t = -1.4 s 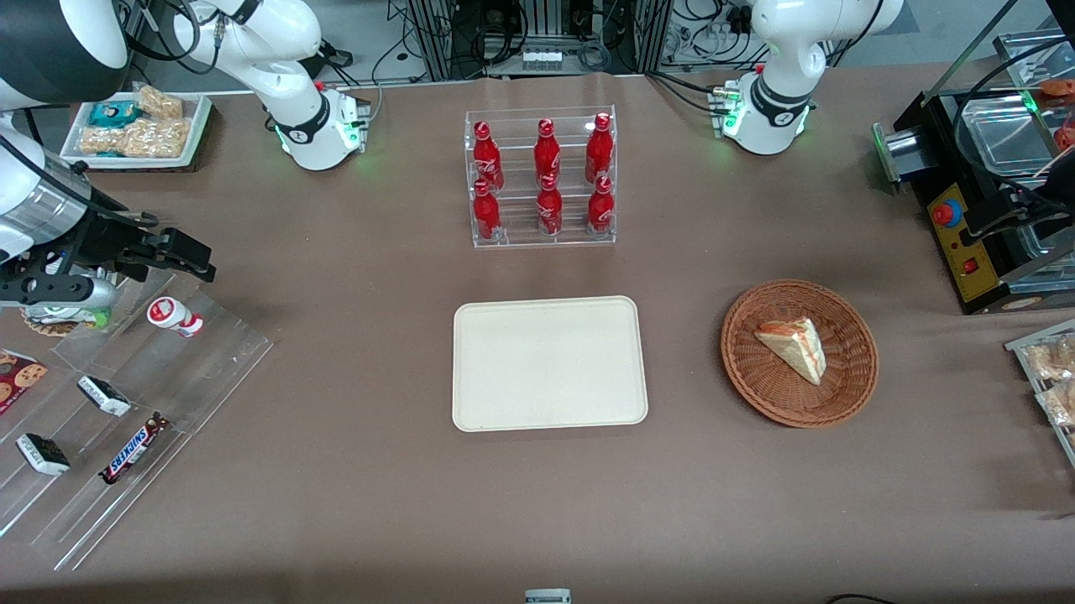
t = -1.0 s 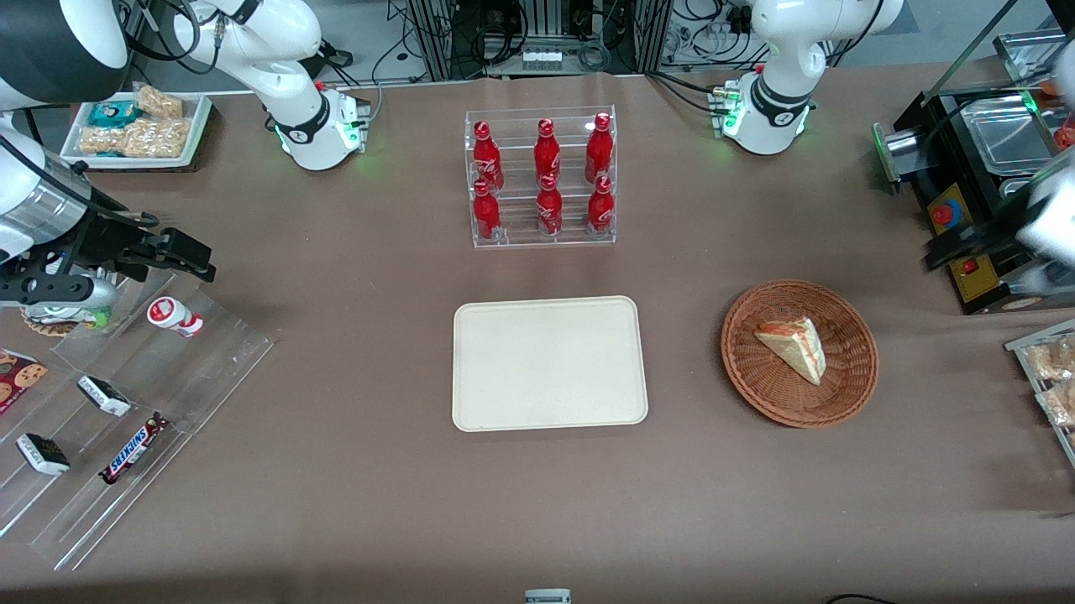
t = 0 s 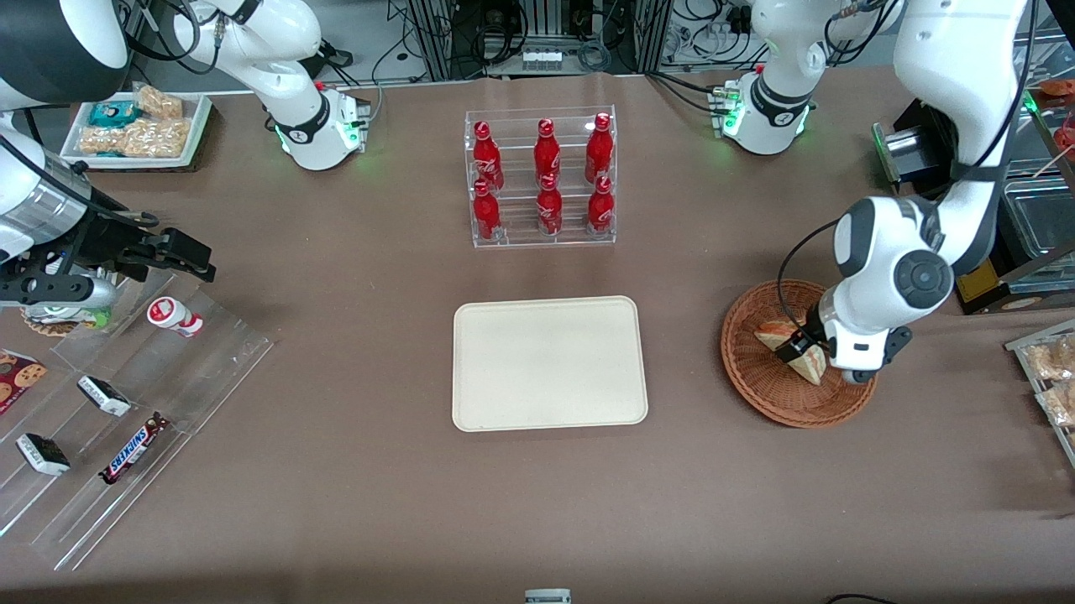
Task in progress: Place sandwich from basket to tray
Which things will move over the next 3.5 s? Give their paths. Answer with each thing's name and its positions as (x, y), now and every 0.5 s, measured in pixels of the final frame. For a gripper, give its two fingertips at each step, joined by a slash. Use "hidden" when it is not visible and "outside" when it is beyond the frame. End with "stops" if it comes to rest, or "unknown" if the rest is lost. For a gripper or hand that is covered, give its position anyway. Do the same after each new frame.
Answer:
triangular sandwich: (795, 347) (792, 357) (688, 353) (626, 366) (565, 379) (556, 381) stops
right gripper: (801, 359)/(820, 339) (797, 365)/(813, 349) (679, 356)/(705, 355) (616, 367)/(641, 366) (553, 378)/(578, 378) (629, 364)/(666, 367) (934, 305)/(966, 309) outside

